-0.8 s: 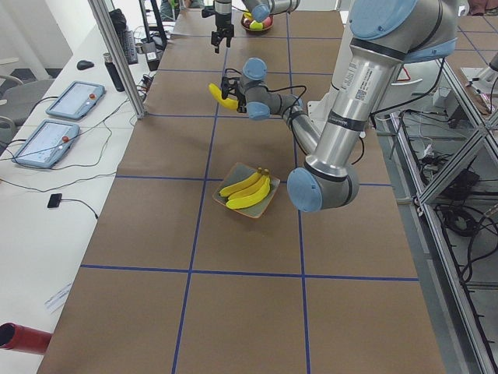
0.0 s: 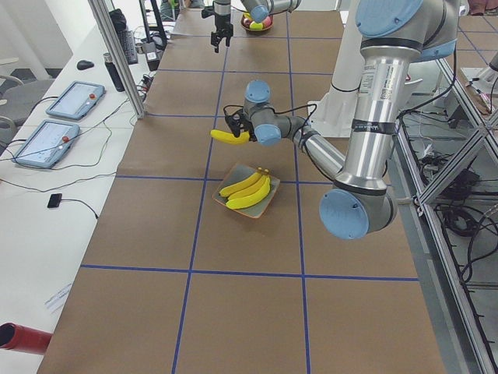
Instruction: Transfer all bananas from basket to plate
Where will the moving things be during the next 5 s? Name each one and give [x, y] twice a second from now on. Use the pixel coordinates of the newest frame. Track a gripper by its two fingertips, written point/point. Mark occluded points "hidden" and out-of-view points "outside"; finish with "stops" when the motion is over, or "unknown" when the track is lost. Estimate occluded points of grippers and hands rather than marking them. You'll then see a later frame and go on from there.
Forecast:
yellow banana: [230, 138] [226, 151] [222, 164] [222, 167] [222, 170] [223, 173] [227, 175] [229, 176] [231, 176] stops
robot's left gripper: [251, 142]/[246, 135] [249, 152]/[241, 147] [243, 155]/[235, 151] [240, 158]/[232, 154] [241, 160]/[232, 156] [243, 163]/[234, 160] [246, 164]/[237, 161] [249, 166]/[240, 162] [257, 167]/[241, 161] [260, 156]/[242, 144] [244, 174]/[233, 155]
robot's right gripper: [218, 53]/[227, 47] [217, 53]/[227, 46] [217, 53]/[227, 46] [218, 53]/[228, 47] [218, 53]/[228, 47] [219, 52]/[228, 46] [223, 46]/[230, 38] [224, 38]/[230, 31] [223, 35]/[230, 28] [223, 28]/[229, 21] [227, 19]/[231, 11]

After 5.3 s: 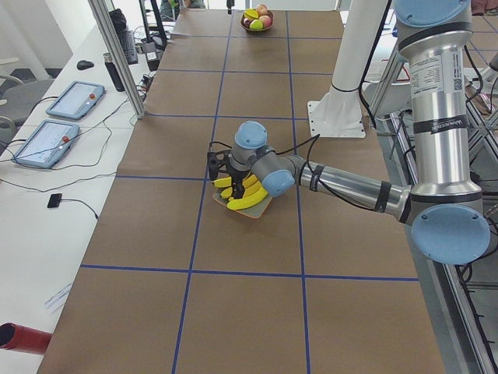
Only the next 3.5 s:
robot's left gripper: [234, 194]/[230, 172] [220, 222]/[225, 199] [208, 224]/[217, 201] [203, 225]/[211, 201] [206, 222]/[213, 198] [206, 222]/[212, 197] [214, 223]/[221, 198] [219, 228]/[225, 203]
robot's right gripper: [230, 14]/[233, 7] [239, 7]/[240, 0] [244, 9]/[244, 2] [244, 10]/[245, 4] [244, 11]/[245, 5] [244, 12]/[244, 6] stops

